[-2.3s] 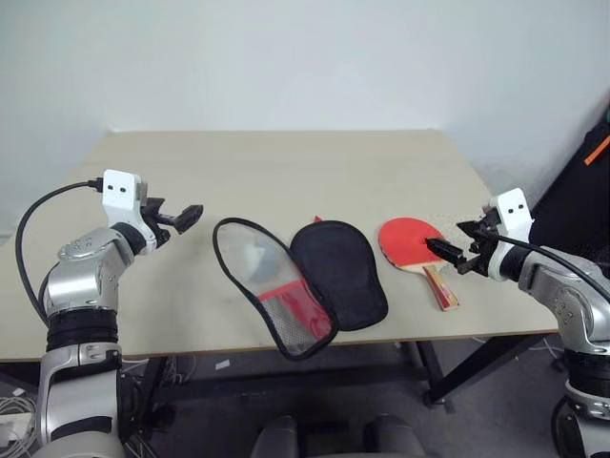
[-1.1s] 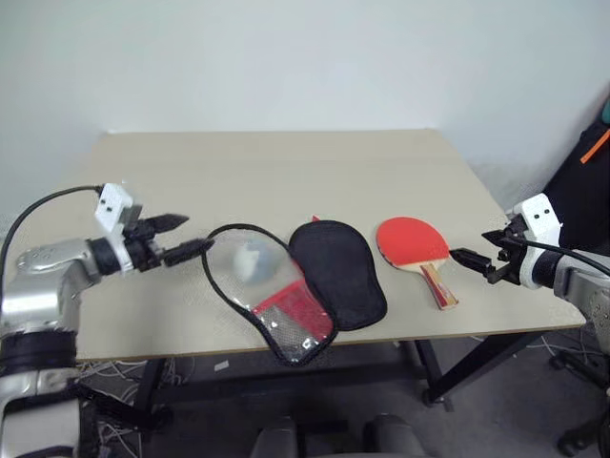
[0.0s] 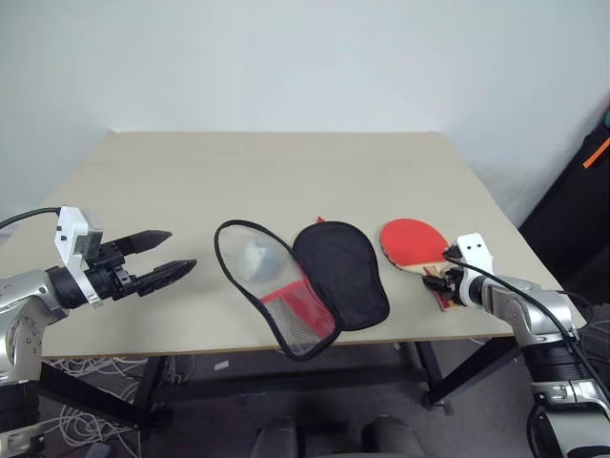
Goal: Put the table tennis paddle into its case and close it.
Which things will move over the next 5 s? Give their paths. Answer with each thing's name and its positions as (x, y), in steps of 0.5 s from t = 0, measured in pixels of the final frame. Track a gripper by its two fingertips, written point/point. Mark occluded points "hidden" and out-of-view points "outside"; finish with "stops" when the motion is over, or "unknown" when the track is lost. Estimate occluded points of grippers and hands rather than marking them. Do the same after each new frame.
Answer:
red table tennis paddle: (419, 257) (383, 245) (342, 243) (334, 258) stops
red and black paddle case: (301, 284) (301, 284) (301, 284) (301, 284) (301, 284) (301, 284) (308, 280) (335, 270) (342, 271) stops
left gripper: (197, 260)/(173, 234) (203, 263)/(179, 236) (209, 266)/(183, 239) (208, 266)/(181, 239) (208, 264)/(181, 238) (190, 270)/(165, 246) (241, 277)/(230, 266) (330, 265)/(326, 261) (333, 302)/(329, 297) (335, 319)/(331, 315) (340, 317)/(336, 313)
right gripper: (422, 279)/(440, 267) (388, 269)/(401, 261) (350, 267)/(361, 260) (343, 282)/(355, 275) (341, 283)/(356, 275) (365, 260)/(391, 239) (370, 260)/(397, 234) (404, 232)/(434, 205) (410, 228)/(439, 202) (400, 235)/(429, 209) (396, 238)/(425, 212)

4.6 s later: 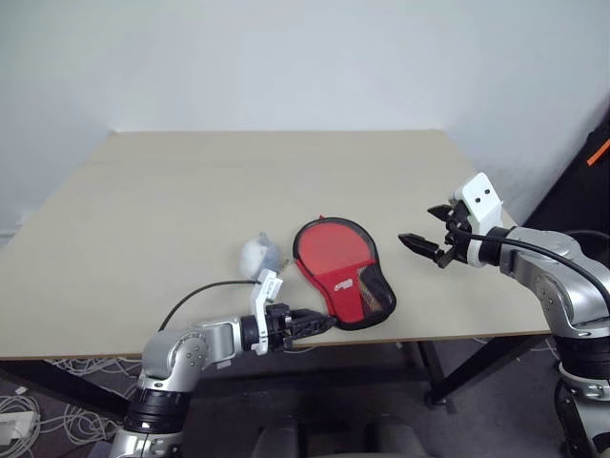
red table tennis paddle: (335, 260) (335, 260) (346, 260) (348, 260) (346, 260) (345, 262) (344, 263) (349, 285) (348, 301) (346, 306) (346, 306)
red and black paddle case: (342, 272) (342, 272) (350, 272) (353, 272) (350, 272) (348, 273) (348, 275) (352, 298) (349, 314) (347, 319) (347, 320)
white and blue plush zipper charm: (260, 257) (260, 257) (269, 257) (272, 257) (270, 257) (268, 259) (267, 260) (273, 263) stops
left gripper: (336, 321)/(333, 317) (340, 316)/(337, 312) (356, 305)/(353, 302) (358, 298)/(356, 294) (356, 295)/(353, 291) (347, 303)/(344, 299) (342, 308)/(340, 304) (343, 336)/(340, 332) (336, 357)/(333, 352) (333, 364)/(330, 358) (317, 351)/(308, 341)
right gripper: (398, 236)/(427, 210) (396, 239)/(424, 213) (387, 240)/(417, 216) (386, 242)/(416, 219) (386, 242)/(416, 219) (387, 241)/(418, 217) (386, 239)/(417, 215) (383, 241)/(413, 216) (381, 241)/(410, 217) stops

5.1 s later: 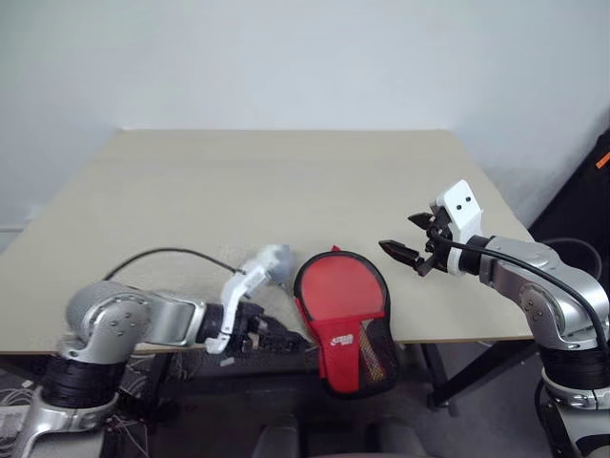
white and blue plush zipper charm: (274, 265) (272, 265) (271, 265) (273, 266) (279, 270) (280, 271) (277, 264) (279, 249) (280, 233) (315, 223) (336, 236)
left gripper: (314, 347)/(303, 337) (293, 293)/(273, 281) (276, 250)/(249, 238) (274, 257)/(249, 249) (292, 266)/(270, 257) (295, 270)/(274, 260) (284, 260)/(272, 256) (285, 244)/(274, 241) (287, 229)/(275, 227) (322, 222)/(312, 219) (343, 237)/(331, 227)
right gripper: (378, 242)/(407, 218) (362, 240)/(389, 221) (348, 239)/(371, 228) (330, 278)/(337, 273) (324, 288)/(329, 283) (321, 286)/(326, 282) (319, 284)/(324, 281) (318, 284)/(323, 280) (316, 284)/(321, 280) (316, 284)/(321, 280) (323, 286)/(330, 278)

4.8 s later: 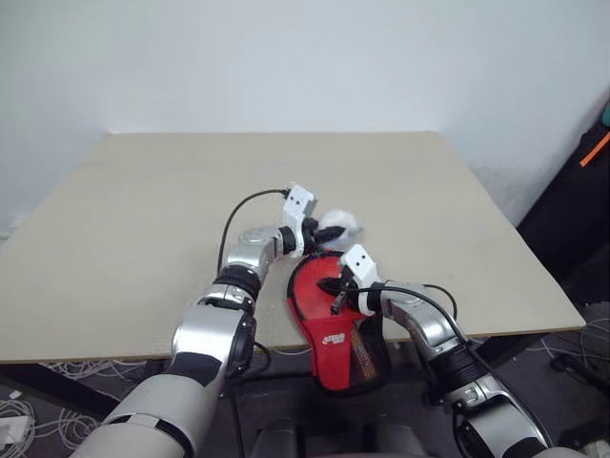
red table tennis paddle: (339, 305) (340, 305) (341, 305) (341, 305) (341, 305) (341, 305) (341, 305) (342, 305) (348, 302) (354, 300) (354, 300)
red and black paddle case: (338, 319) (340, 319) (341, 319) (341, 319) (341, 319) (341, 319) (341, 319) (342, 318) (346, 316) stops
white and blue plush zipper charm: (338, 230) (332, 246) (326, 262) (322, 267) (320, 266) (320, 266) (319, 266) (319, 261) (328, 241) (336, 220) (344, 220)
left gripper: (345, 229)/(334, 223) (340, 249)/(328, 233) (336, 270)/(322, 243) (334, 260)/(322, 236) (323, 290)/(317, 282) (313, 305)/(309, 300) (312, 305)/(308, 300) (315, 302)/(311, 298) (330, 293)/(326, 289) (346, 283)/(341, 280) (352, 281)/(347, 277)
right gripper: (316, 283)/(321, 280) (333, 291)/(342, 276) (349, 298)/(363, 272) (357, 277)/(375, 246) (339, 260)/(357, 231) (316, 273)/(333, 244) (313, 272)/(326, 250) (317, 261)/(325, 249) (326, 238)/(333, 229) (336, 216)/(342, 209) (344, 216)/(349, 209)

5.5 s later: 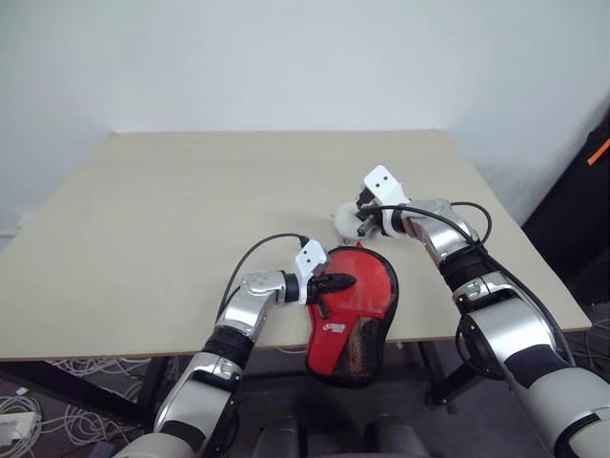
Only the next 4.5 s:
red table tennis paddle: (354, 300) (356, 300) (358, 300) (360, 301) (362, 302) stops
red and black paddle case: (350, 313) (353, 313) (355, 314) (357, 314) (359, 314) stops
white and blue plush zipper charm: (356, 220) (392, 220) (420, 241) (432, 272) (441, 296) (451, 327) (444, 352) (418, 374) (388, 399) (358, 424)
left gripper: (356, 281)/(352, 277) (361, 280)/(356, 276) (363, 281)/(358, 277) (365, 282)/(360, 278) (368, 284)/(363, 279) (371, 285)/(366, 281) stops
right gripper: (356, 216)/(360, 208) (394, 214)/(399, 207) (425, 235)/(431, 229) (437, 266)/(443, 258) (446, 293)/(451, 283) (458, 327)/(462, 315) (453, 356)/(456, 342) (427, 380)/(428, 364) (396, 406)/(396, 390) (364, 431)/(363, 415)

